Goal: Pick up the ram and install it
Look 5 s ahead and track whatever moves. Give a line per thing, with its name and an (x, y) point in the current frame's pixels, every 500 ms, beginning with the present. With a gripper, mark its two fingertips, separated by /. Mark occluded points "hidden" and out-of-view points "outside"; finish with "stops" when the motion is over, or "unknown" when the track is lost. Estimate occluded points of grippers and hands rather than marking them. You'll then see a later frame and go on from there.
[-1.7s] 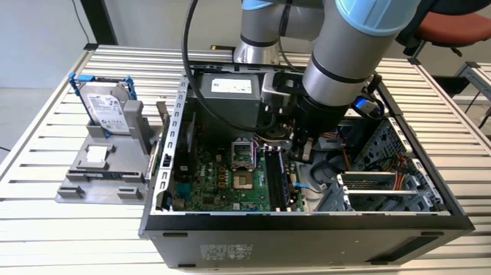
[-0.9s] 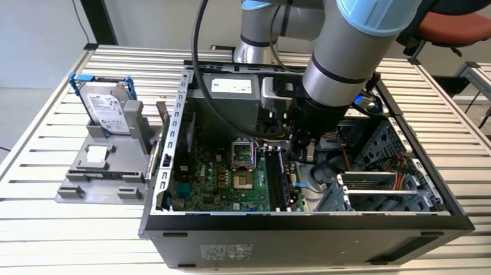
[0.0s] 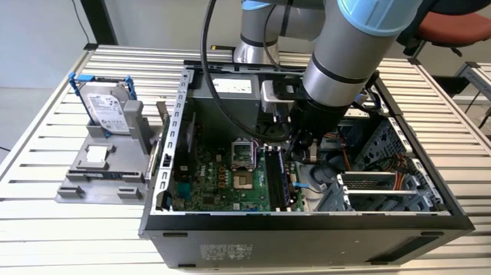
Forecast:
gripper: (291, 158)/(291, 158) (291, 159)/(291, 159) (289, 161)/(289, 161) (288, 164)/(288, 164) (286, 167)/(286, 167) (282, 169)/(282, 169) (281, 167)/(281, 167) (283, 161)/(283, 161) stops

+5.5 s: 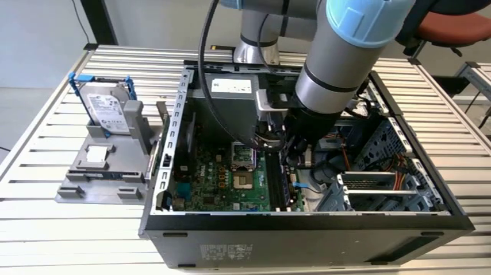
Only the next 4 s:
gripper: (286, 163)/(286, 163) (288, 165)/(288, 165) (288, 166)/(288, 166) (287, 169)/(287, 169) (286, 171)/(286, 171) (288, 167)/(288, 167) (290, 161)/(290, 161) (293, 154)/(293, 154) (295, 147)/(295, 147)

